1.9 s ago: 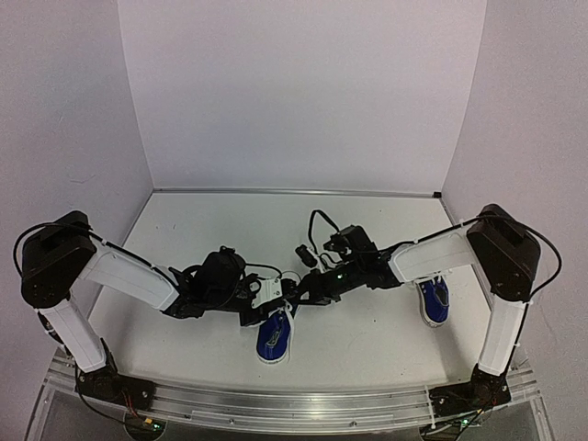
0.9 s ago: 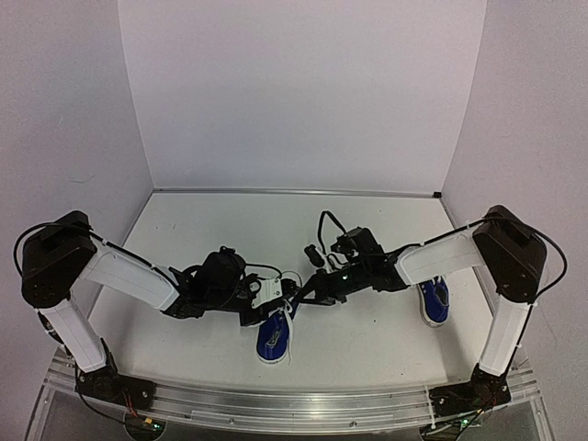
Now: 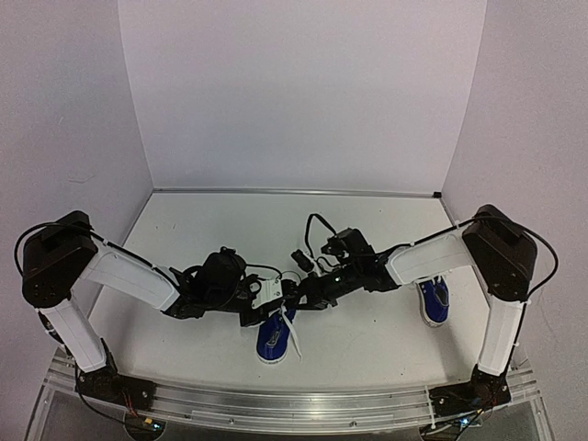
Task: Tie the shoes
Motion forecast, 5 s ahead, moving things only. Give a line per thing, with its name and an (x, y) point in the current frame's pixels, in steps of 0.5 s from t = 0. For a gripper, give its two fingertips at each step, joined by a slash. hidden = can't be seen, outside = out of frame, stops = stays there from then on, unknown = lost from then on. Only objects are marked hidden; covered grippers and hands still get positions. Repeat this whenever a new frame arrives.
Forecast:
left gripper: (283, 307)/(283, 310) (281, 308)/(281, 310) (280, 307)/(280, 310) (271, 303)/(271, 307) (263, 299)/(264, 302) (267, 293)/(269, 297) (264, 292)/(265, 295) (257, 294)/(258, 297) (253, 293)/(253, 296) (261, 296)/(261, 300) (273, 302)/(273, 306)
right gripper: (287, 305)/(289, 308) (285, 305)/(287, 308) (289, 306)/(291, 310) (292, 305)/(294, 309) (294, 301)/(296, 304) (294, 302)/(296, 306) (296, 303)/(297, 306) (299, 306)/(300, 309) (300, 308)/(301, 311) (294, 305)/(295, 309) (287, 303)/(289, 306)

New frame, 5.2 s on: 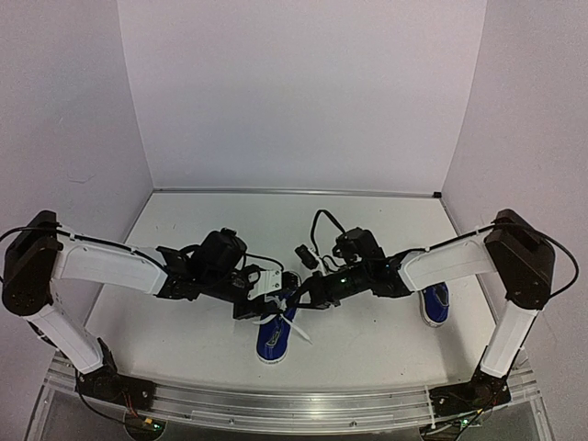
left gripper: (278, 307)/(278, 311) (282, 306)/(282, 309) (279, 305)/(279, 309) (269, 304)/(269, 308) (260, 295)/(261, 298) (261, 305)/(262, 310) (256, 303)/(257, 307) (247, 300)/(249, 302) (243, 296)/(245, 299) (242, 293)/(243, 298) (250, 290)/(251, 295)
right gripper: (287, 302)/(289, 306) (286, 303)/(289, 307) (286, 304)/(288, 308) (289, 307)/(291, 310) (292, 306)/(293, 309) (294, 305)/(295, 308) (301, 308)/(302, 311) (311, 313)/(312, 317) (314, 315)/(315, 319) (316, 316)/(317, 321) (310, 308)/(311, 312)

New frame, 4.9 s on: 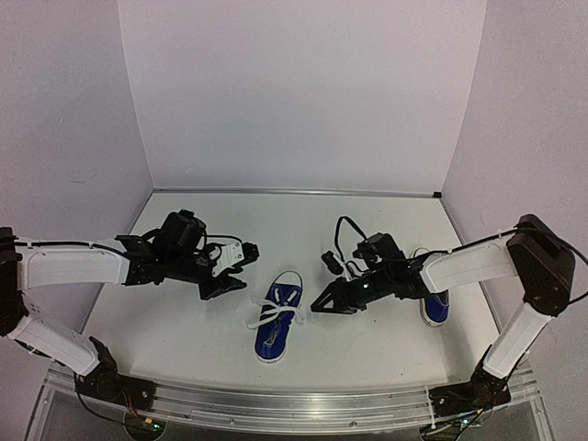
left gripper: (245, 283)/(246, 287) (265, 311)/(263, 317) (274, 310)/(271, 316) (272, 304)/(273, 307) (265, 296)/(266, 299) (258, 293)/(259, 296) (250, 296)/(251, 299) (245, 293)/(246, 296) stops
right gripper: (311, 307)/(311, 311) (310, 311)/(311, 315) (308, 311)/(309, 314) (308, 309)/(310, 312) (306, 305)/(307, 309) (302, 306)/(304, 311) (294, 300)/(297, 304) (288, 306)/(290, 311) stops

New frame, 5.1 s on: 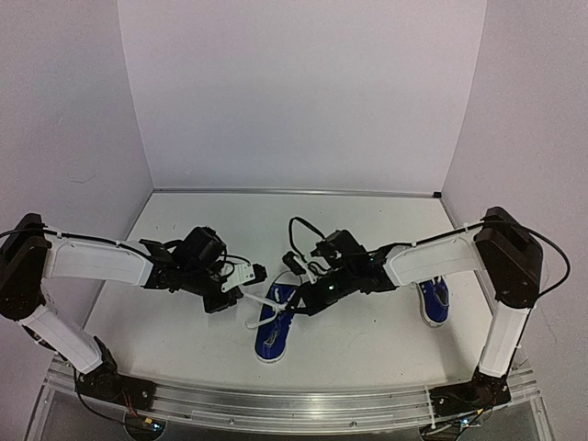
white shoelace: (270, 308) (272, 308) (273, 309) (273, 309) (275, 308) (279, 307) (283, 303) stops
left gripper: (243, 293)/(243, 296) (247, 295)/(248, 299) (254, 296)/(255, 300) (267, 296)/(268, 301) (274, 298)/(275, 302) (266, 292)/(267, 296) (266, 293)/(267, 297) (266, 293)/(267, 297) (270, 290)/(271, 293) (269, 289)/(271, 293) (248, 232)/(248, 236)
right gripper: (286, 308)/(288, 311) (294, 309)/(296, 313) (298, 312)/(300, 316) (300, 312)/(301, 317) (302, 314)/(304, 318) (312, 317)/(314, 321) (322, 309)/(324, 313) (323, 306)/(325, 311) (315, 318)/(318, 323) (308, 305)/(309, 310) (328, 247)/(328, 252)

